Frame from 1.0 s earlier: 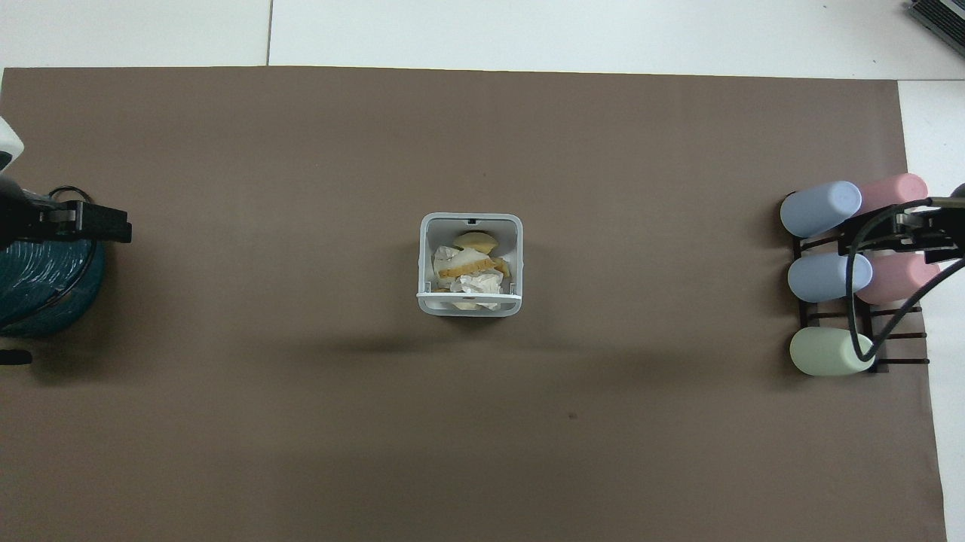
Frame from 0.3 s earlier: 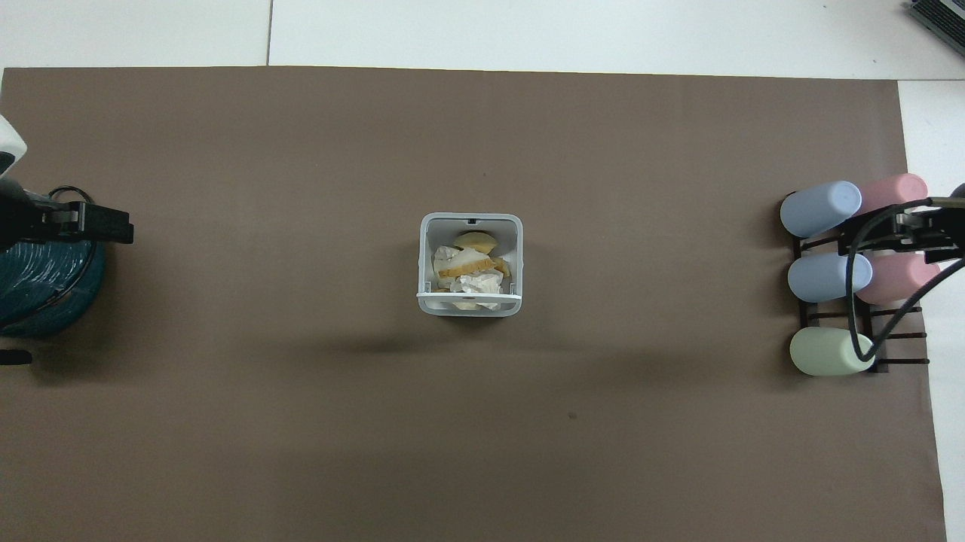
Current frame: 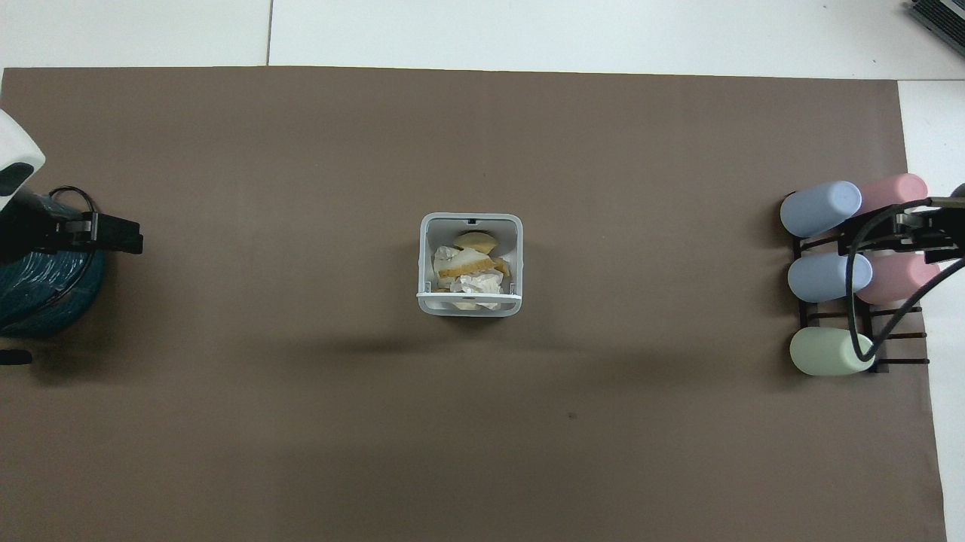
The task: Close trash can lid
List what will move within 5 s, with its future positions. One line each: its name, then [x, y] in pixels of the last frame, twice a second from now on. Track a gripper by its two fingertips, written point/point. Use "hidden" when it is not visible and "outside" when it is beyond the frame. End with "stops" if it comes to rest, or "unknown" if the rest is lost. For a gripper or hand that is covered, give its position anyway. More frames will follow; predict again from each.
white trash can lid: [470, 303] [470, 303] [470, 303] [470, 303] [470, 303] [470, 303] [470, 288] [470, 274] [470, 266] stops
robot's left gripper: [132, 241]/[51, 242] [195, 267]/[144, 264] [293, 295]/[290, 295] [385, 326]/[384, 326] [450, 341]/[449, 341] [480, 308]/[479, 308] [474, 277]/[473, 277] [480, 253]/[479, 253] [482, 235]/[482, 235] [483, 230]/[482, 230] [470, 212]/[469, 212]

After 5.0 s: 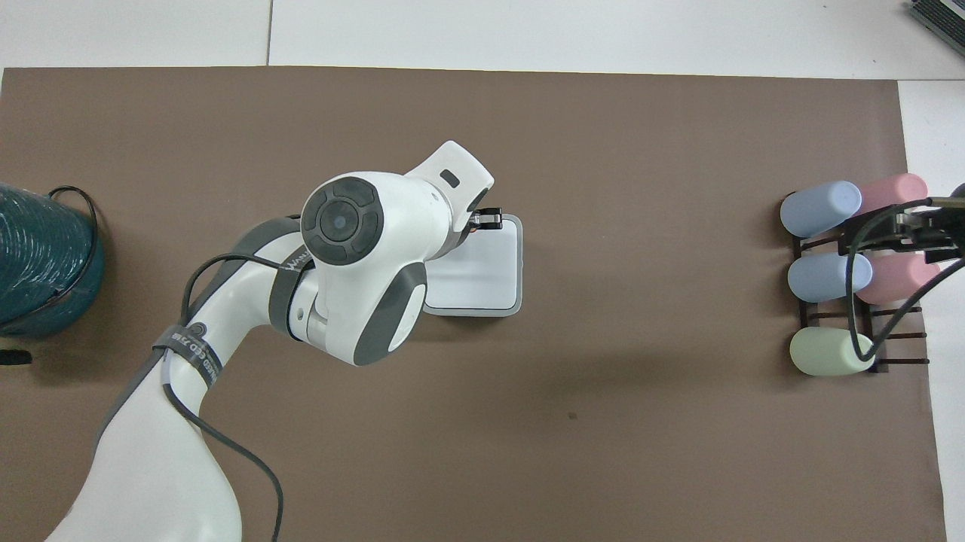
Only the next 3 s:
robot's left gripper: [466, 209]/[466, 209] [418, 212]/[417, 212] [324, 219]/[323, 219] [243, 234]/[242, 234] [258, 236]/[208, 226] [271, 232]/[197, 217] [238, 224]/[163, 213]

